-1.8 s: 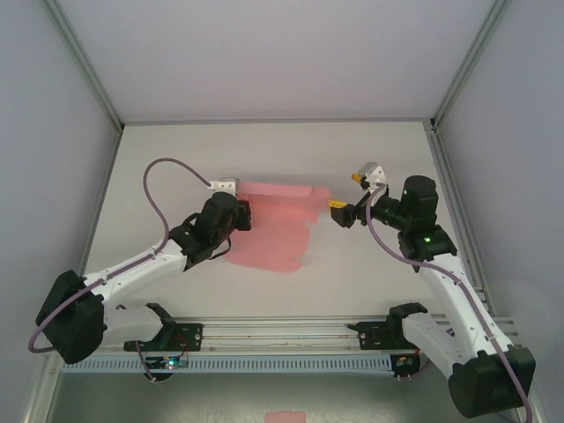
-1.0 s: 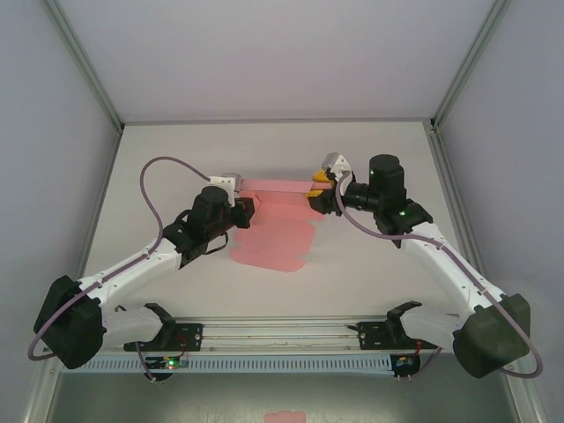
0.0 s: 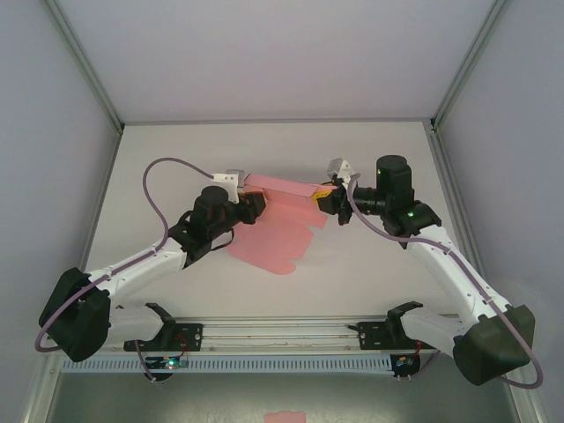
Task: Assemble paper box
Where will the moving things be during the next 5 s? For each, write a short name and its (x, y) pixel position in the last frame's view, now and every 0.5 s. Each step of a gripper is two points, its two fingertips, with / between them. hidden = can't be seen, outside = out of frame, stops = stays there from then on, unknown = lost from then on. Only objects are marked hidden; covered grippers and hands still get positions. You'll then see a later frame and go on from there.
left gripper: (264, 194)/(259, 190) (262, 196)/(257, 191) (263, 195)/(258, 190) (264, 194)/(258, 189) (258, 194)/(253, 189) (254, 192)/(234, 182) (253, 190)/(238, 183) (253, 189)/(243, 184) (252, 191)/(245, 188) (251, 194)/(244, 191) (248, 195)/(241, 192)
right gripper: (313, 197)/(318, 190) (314, 197)/(318, 191) (309, 193)/(314, 188) (305, 189)/(309, 185) (301, 194)/(307, 189) (308, 192)/(314, 188) (307, 195)/(316, 184) (306, 198)/(318, 180) (315, 189)/(340, 167) (309, 190)/(333, 168) (288, 187)/(322, 165)

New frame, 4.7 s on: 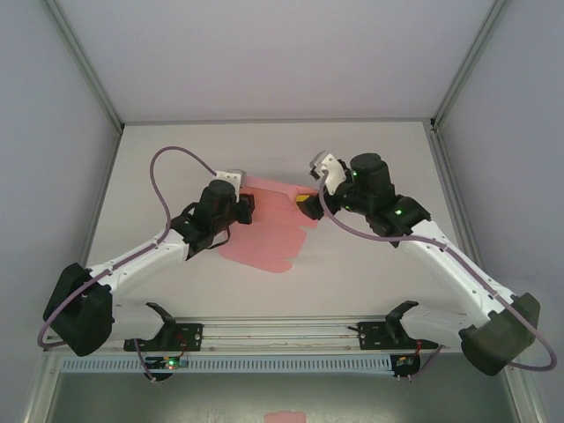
pink paper box: (268, 223) (271, 216) (271, 212) (269, 214) (270, 216) (265, 218) (260, 220) (263, 223) (266, 225) (254, 227) (255, 223)
left gripper: (250, 194)/(243, 190) (247, 196)/(240, 193) (246, 191)/(238, 188) (242, 190)/(235, 187) (248, 193)/(241, 189) (247, 194)/(240, 191) (242, 196)/(235, 193) (243, 197)/(236, 193) (244, 197)/(237, 194) (244, 197)/(237, 193) (239, 197)/(232, 194)
right gripper: (297, 197)/(315, 175) (282, 181)/(327, 158) (307, 186)/(356, 168) (320, 214)/(347, 196) (305, 206)/(330, 185) (301, 206)/(332, 182) (298, 206)/(336, 180) (313, 201)/(347, 178) (327, 196)/(357, 176) (291, 215)/(317, 191) (287, 206)/(307, 184)

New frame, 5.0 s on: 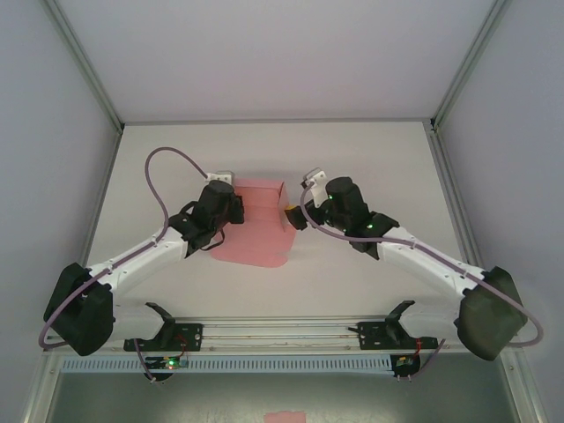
pink paper box: (255, 223) (256, 224) (259, 223) (265, 218) (270, 213) (270, 211) (270, 210) (269, 208) (268, 206) (269, 212) (266, 211)
right gripper: (287, 206)/(307, 184) (280, 208)/(299, 187) (277, 206)/(292, 189) (286, 192)/(292, 185) (284, 187)/(295, 180) (288, 190)/(306, 175) (292, 193)/(316, 171) (293, 187)/(330, 167) (295, 182)/(344, 164) (320, 176)/(336, 170) (288, 195)/(294, 184)

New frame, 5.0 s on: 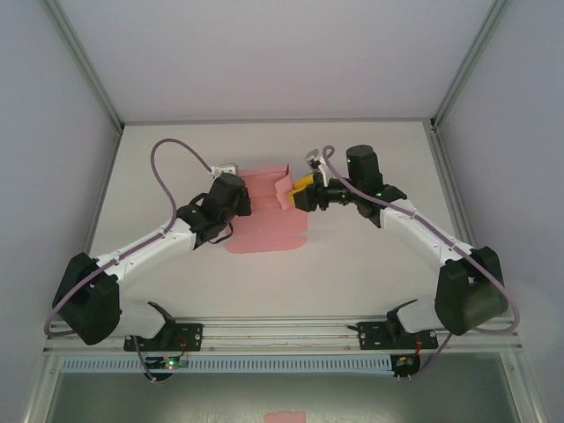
pink paper box: (266, 211) (270, 208) (273, 208) (278, 203) (287, 204) (288, 203) (287, 203) (277, 205) stops
left gripper: (244, 192)/(237, 190) (244, 193)/(237, 191) (247, 191)/(240, 189) (253, 184)/(246, 183) (258, 187)/(251, 185) (261, 183)/(254, 182) (262, 185)/(255, 184) (255, 188)/(248, 186) stops
right gripper: (288, 195)/(293, 184) (280, 186)/(292, 177) (285, 182)/(294, 177) (289, 182)/(300, 177) (303, 179)/(311, 174) (305, 179)/(313, 174) (302, 183)/(313, 175) (296, 186)/(317, 166) (297, 187)/(312, 171) (299, 189)/(308, 177) (297, 188)/(303, 179)

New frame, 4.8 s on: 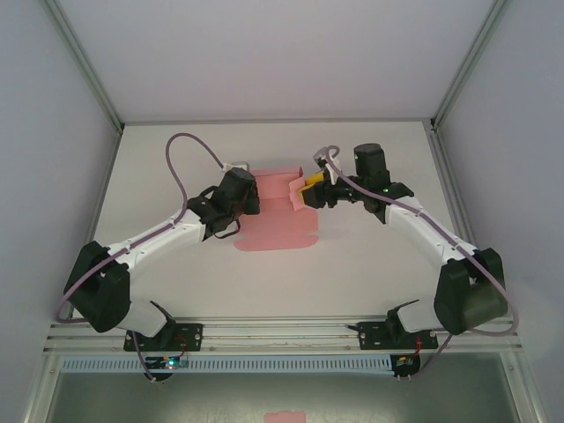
pink paper box: (277, 210) (277, 204) (278, 199) (286, 197) (286, 197) (286, 197) (286, 198) (286, 202) (285, 204) (286, 202) (294, 194)
left gripper: (253, 190)/(246, 189) (252, 189)/(245, 188) (252, 188)/(245, 188) (256, 187)/(248, 187) (256, 187)/(248, 187) (256, 187)/(248, 187) (257, 187)/(250, 186) (258, 187)/(251, 186) (257, 188)/(250, 187) (258, 188)/(251, 188) (264, 186)/(258, 187)
right gripper: (300, 189)/(305, 180) (293, 185)/(300, 177) (286, 180)/(295, 174) (299, 174)/(307, 167) (296, 174)/(304, 167) (293, 174)/(301, 167) (294, 175)/(305, 164) (298, 176)/(316, 159) (300, 176)/(318, 165) (301, 179)/(315, 171) (298, 169)/(323, 162)

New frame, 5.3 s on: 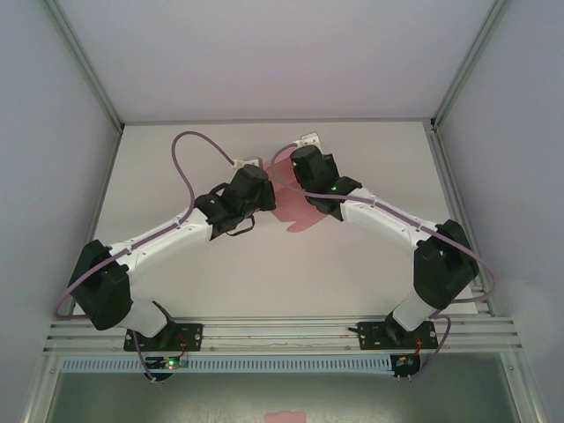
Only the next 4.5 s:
pink paper box: (299, 189) (300, 192) (301, 195) (300, 195) (300, 192) (301, 194) (303, 204) (273, 227) (269, 237) (281, 238)
left gripper: (268, 185)/(262, 187) (268, 187)/(261, 188) (267, 189)/(261, 190) (267, 189)/(261, 191) (269, 186)/(263, 188) (272, 185)/(266, 186) (275, 188)/(268, 187) (270, 206)/(267, 200) (281, 220)/(283, 214) (291, 222)/(294, 200)
right gripper: (296, 164)/(328, 157) (302, 166)/(325, 158) (307, 168)/(321, 159) (305, 168)/(315, 160) (296, 166)/(315, 156) (297, 165)/(328, 149) (305, 167)/(336, 145) (340, 172)/(374, 163) (359, 186)/(395, 179) (351, 198)/(384, 188)

